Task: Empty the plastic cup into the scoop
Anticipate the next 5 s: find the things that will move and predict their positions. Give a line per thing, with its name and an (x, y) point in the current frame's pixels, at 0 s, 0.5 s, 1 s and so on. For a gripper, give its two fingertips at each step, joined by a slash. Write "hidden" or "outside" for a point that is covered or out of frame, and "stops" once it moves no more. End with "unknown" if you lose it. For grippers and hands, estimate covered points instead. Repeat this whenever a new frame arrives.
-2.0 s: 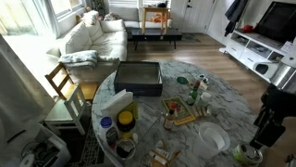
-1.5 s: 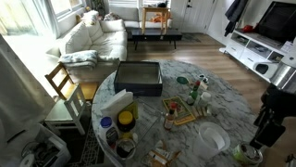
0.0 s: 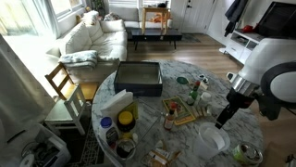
translucent plastic cup: (211, 141) (211, 141) (215, 142) (233, 134) (245, 129) (247, 129) (246, 129) (246, 128) (246, 128) hidden hidden
gripper: (226, 118)/(218, 127) (219, 129)/(215, 134) (218, 133)/(218, 134) (237, 129)/(237, 129) (246, 114)/(246, 114) (245, 116)/(245, 117) (243, 112)/(243, 113) (241, 111)/(241, 112) (244, 107)/(244, 108) (248, 106)/(248, 107) (246, 111)/(246, 112)

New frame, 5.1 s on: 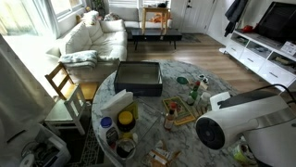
translucent plastic cup: hidden hidden hidden (228, 121) (230, 120) (231, 118) stops
gripper: (245, 111)/(245, 112) (244, 112)/(244, 113) (240, 114)/(240, 115) (237, 114)/(237, 114) (236, 113)/(236, 113) (235, 113)/(235, 114) (235, 113)/(234, 114) (235, 113)/(234, 113) (235, 113)/(235, 114) (236, 115)/(235, 115) (235, 116)/(235, 116)

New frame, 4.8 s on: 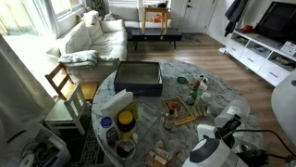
translucent plastic cup: (232, 117) (231, 117) (229, 115) (230, 115) (230, 114) (230, 113) (232, 109) hidden (227, 107) (225, 112) (220, 128)
gripper: (236, 116)/(235, 116) (234, 116)/(234, 116) (232, 115)/(232, 116) (232, 115)/(231, 116) (232, 115)/(231, 116) (232, 114)/(232, 114) (234, 108)/(234, 108) (238, 100)/(238, 100) (239, 96)/(239, 97) (235, 102)/(235, 102) (227, 119)/(227, 120)

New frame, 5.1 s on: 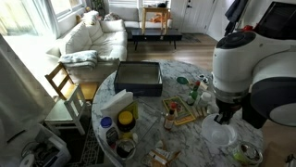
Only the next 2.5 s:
translucent plastic cup: (219, 130) (216, 137) (213, 143) (211, 148) stops
gripper: (227, 121)/(226, 122) (219, 137)/(219, 138) (214, 142)/(213, 144) (213, 128)/(208, 138) (228, 122)/(224, 138) (237, 113)/(235, 131)

